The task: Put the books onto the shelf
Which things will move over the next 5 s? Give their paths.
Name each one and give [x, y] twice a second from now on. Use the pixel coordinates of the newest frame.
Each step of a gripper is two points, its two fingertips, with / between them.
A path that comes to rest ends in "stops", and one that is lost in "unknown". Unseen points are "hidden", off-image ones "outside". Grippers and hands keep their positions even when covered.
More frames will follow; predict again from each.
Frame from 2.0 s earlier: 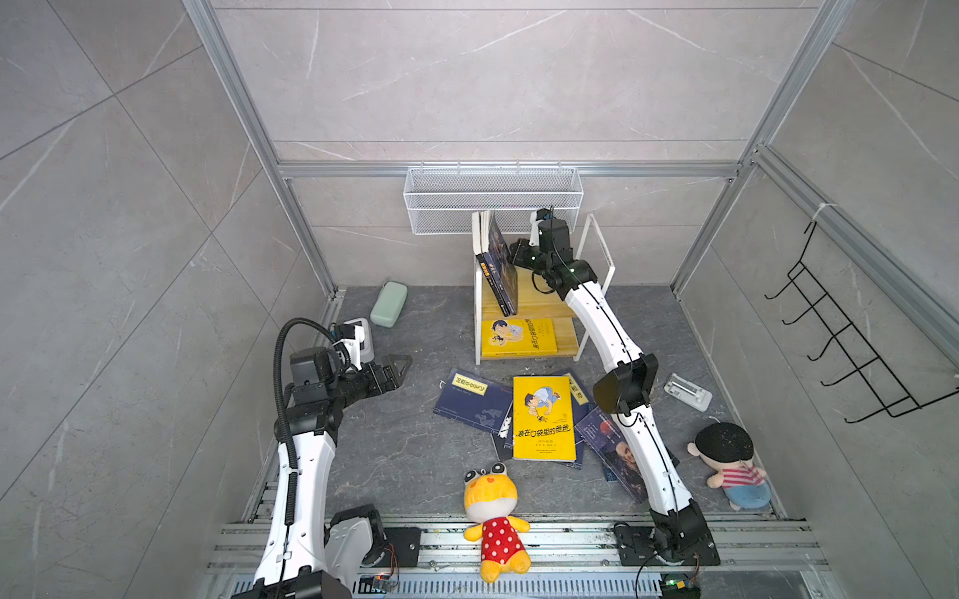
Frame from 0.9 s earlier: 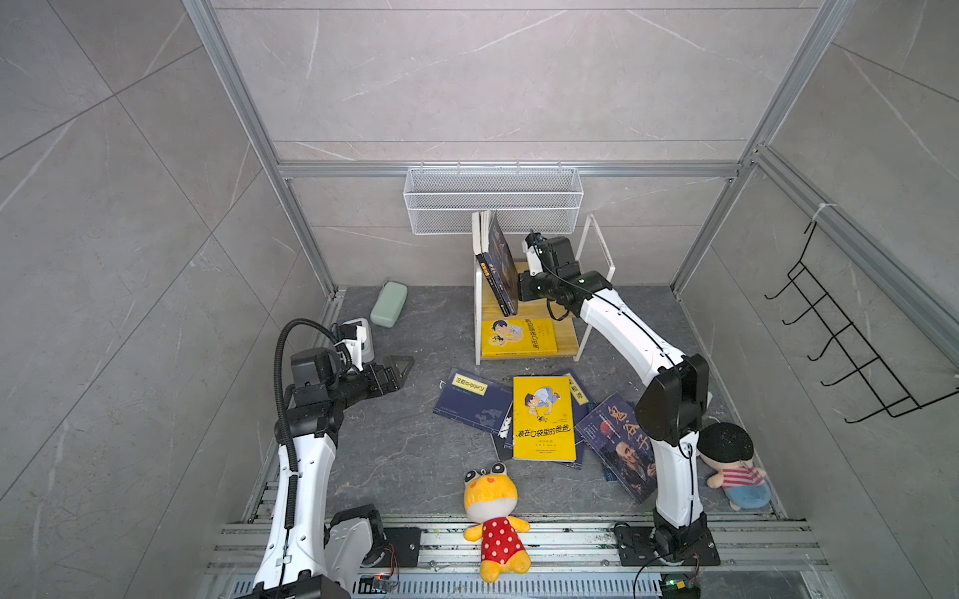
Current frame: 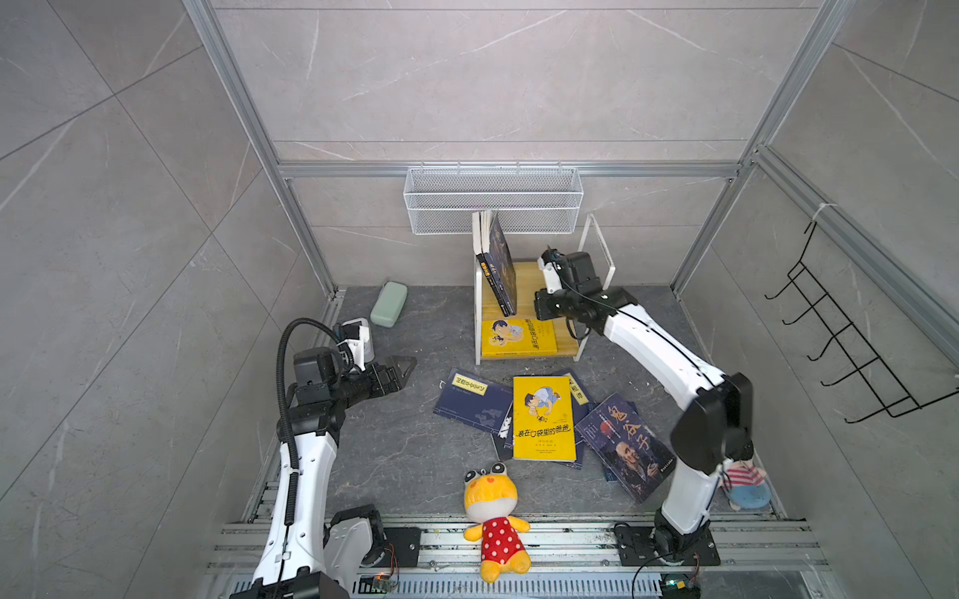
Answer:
yellow book: [542, 418] [542, 418] [542, 418] [535, 418] [522, 419] [515, 415] [508, 401] [497, 384] [482, 384] [494, 380] [486, 387]
robot's left gripper: [388, 368]/[416, 361] [429, 379]/[451, 372] [468, 396]/[487, 386] [484, 406]/[500, 392] [492, 403]/[502, 391] [497, 398]/[499, 395] [488, 379]/[491, 377] [475, 372]/[478, 369] [473, 373]/[475, 370] [447, 381]/[460, 358] [455, 380]/[462, 354]
robot's right gripper: [536, 300]/[539, 300] [568, 371]/[583, 372] [562, 398]/[578, 402] [545, 401]/[558, 404] [530, 398]/[541, 400] [526, 402]/[540, 404] [494, 399]/[519, 390] [467, 415]/[497, 394] [484, 406]/[487, 404] [512, 405]/[515, 401] [503, 407]/[505, 403]

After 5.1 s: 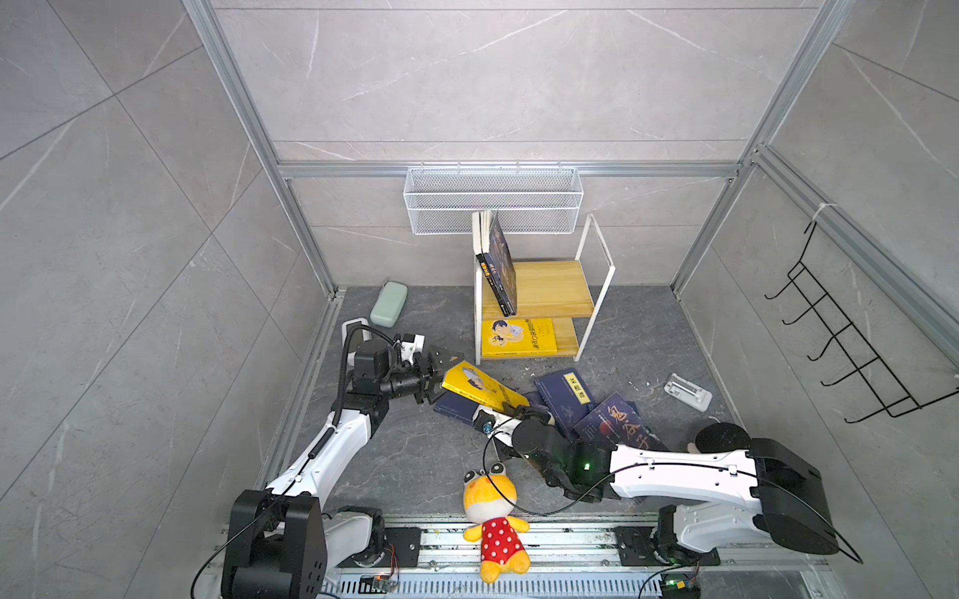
yellow book: [484, 388] [482, 386] [480, 385] [512, 374] [534, 359] [530, 346] [524, 336] stops
robot's left gripper: [456, 379]/[463, 356] [458, 372]/[459, 368] [453, 371]/[454, 366] [421, 376]/[439, 358] [396, 377]/[425, 371] stops
robot's right gripper: [501, 407]/[503, 403] [487, 412]/[496, 393] [474, 388]/[476, 383] [504, 379]/[504, 374] [528, 362]/[528, 358] [520, 343]/[520, 339] [515, 342]/[515, 338] [518, 362]/[516, 349] [518, 346]/[518, 342] [519, 359]/[518, 339] [525, 360]/[524, 342]

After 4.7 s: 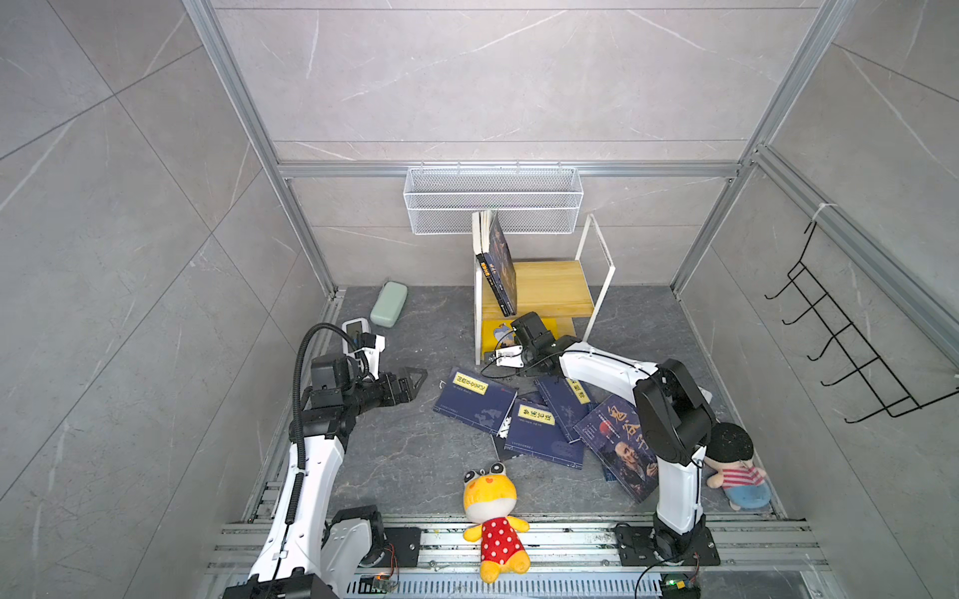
robot's right gripper: [522, 364]/[520, 343] [524, 358]/[523, 341] [522, 353]/[522, 341] [521, 353]/[521, 341] [535, 348]/[535, 336] [541, 353]/[540, 343] [542, 351]/[542, 342] [548, 364]/[550, 349] [536, 413]/[550, 394] [588, 448]/[611, 436] [592, 460]/[613, 450]

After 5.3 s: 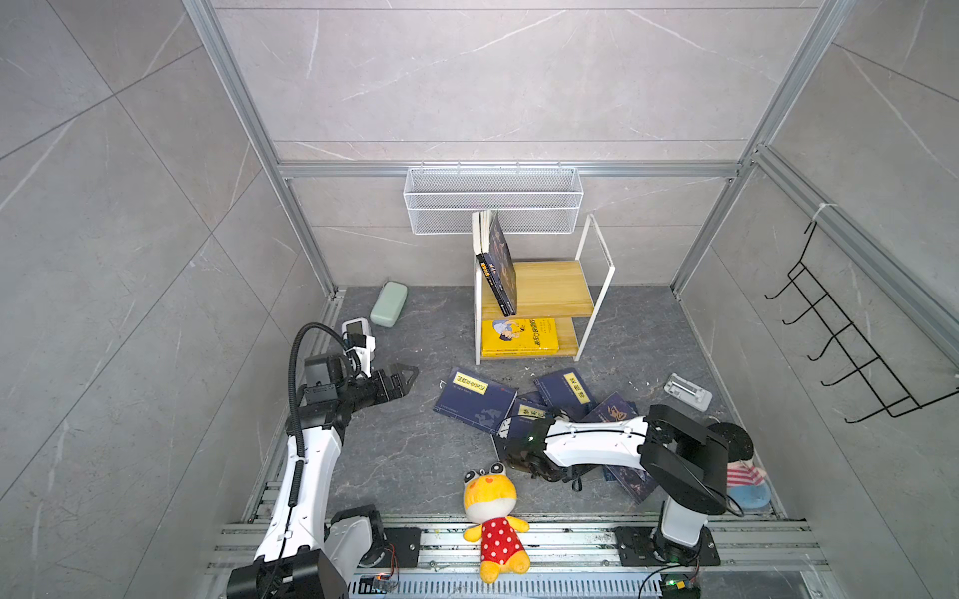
purple book with portrait: [626, 446] [626, 446] [626, 444] [613, 417] [572, 384] [509, 380] [511, 367] [496, 371] [485, 384] [479, 385] [474, 383]
robot's left gripper: [388, 379]/[417, 370] [387, 379]/[416, 370] [387, 379]/[416, 370] [387, 379]/[415, 370] [399, 374]/[421, 364] [430, 371]/[440, 362] [437, 377]/[444, 367] [453, 389]/[459, 376] [456, 384]/[460, 375] [454, 379]/[455, 377] [448, 376]/[449, 374]
robot's right gripper: [585, 457]/[602, 446] [593, 449]/[603, 441] [599, 445]/[603, 442] [597, 417]/[602, 415] [562, 388]/[567, 385] [496, 406]/[499, 403] [498, 392]/[500, 390] [481, 395]/[484, 392] [467, 415]/[469, 412] [477, 427]/[485, 416] [534, 386]/[559, 372]

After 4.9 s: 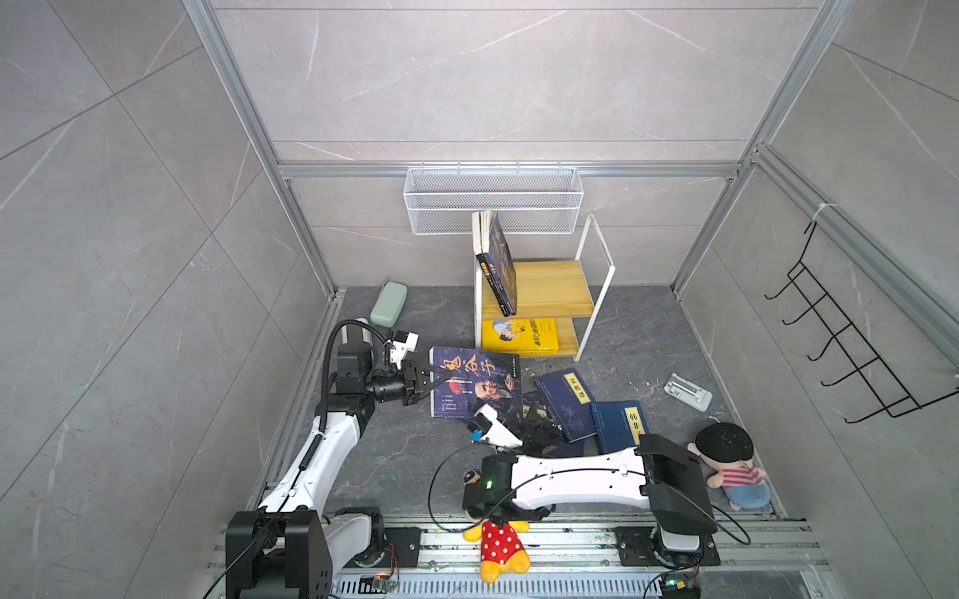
purple book with portrait: [475, 383] [469, 382] [468, 380] [466, 380] [457, 378] [431, 370] [406, 365] [407, 362] [426, 365] [447, 373] [477, 358]
robot's left gripper: [449, 376]/[451, 374] [445, 376]/[446, 373] [443, 375]/[445, 372] [442, 374]/[443, 372] [437, 371]/[439, 369] [401, 364]/[403, 362] [378, 360]/[379, 358] [375, 359]/[377, 357] [401, 358]/[402, 354] [424, 365]/[425, 361] [425, 379]/[429, 360]
robot's right gripper: [519, 405]/[540, 391] [581, 347]/[618, 340] [610, 347]/[666, 352] [617, 350]/[672, 360] [629, 345]/[685, 359] [622, 349]/[682, 360] [628, 357]/[689, 365] [533, 399]/[571, 367] [456, 448]/[473, 401] [425, 411]/[439, 384] [447, 385]/[449, 381]

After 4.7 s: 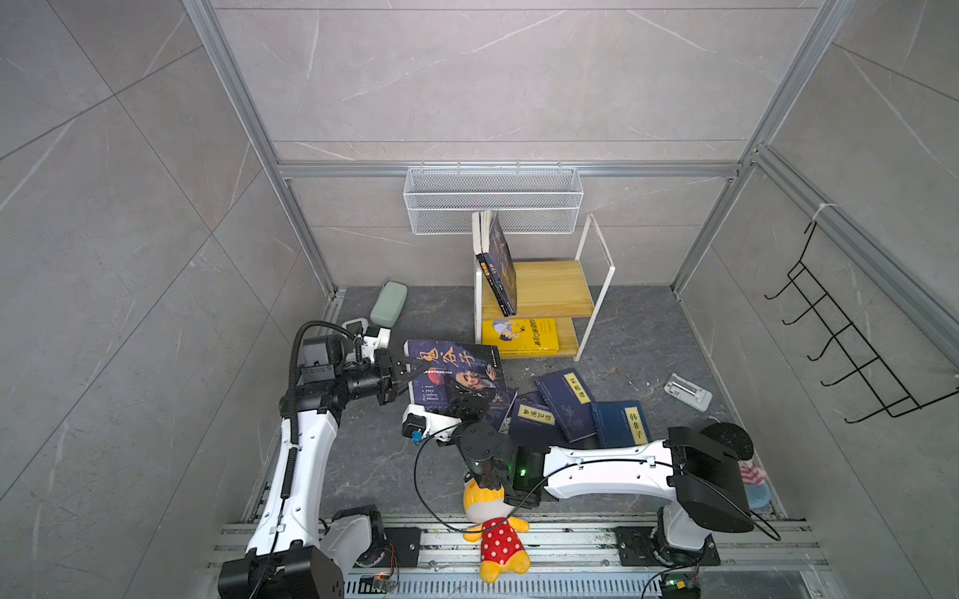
purple book with portrait: [456, 376] [491, 347] [527, 317] [542, 282] [535, 263] [525, 259] [521, 257] [518, 258] stops
robot's left gripper: [427, 369]/[428, 365] [415, 377]/[423, 353] [393, 377]/[409, 358] stops
robot's right gripper: [436, 393]/[445, 377] [462, 383]/[465, 379] [524, 340]/[530, 337] [554, 284]/[561, 283] [542, 258]/[547, 257] [525, 256]/[530, 255] [519, 255]/[524, 254] [522, 254]/[528, 253] [508, 266]/[520, 263] [515, 288]/[536, 280] [534, 294]/[552, 288]

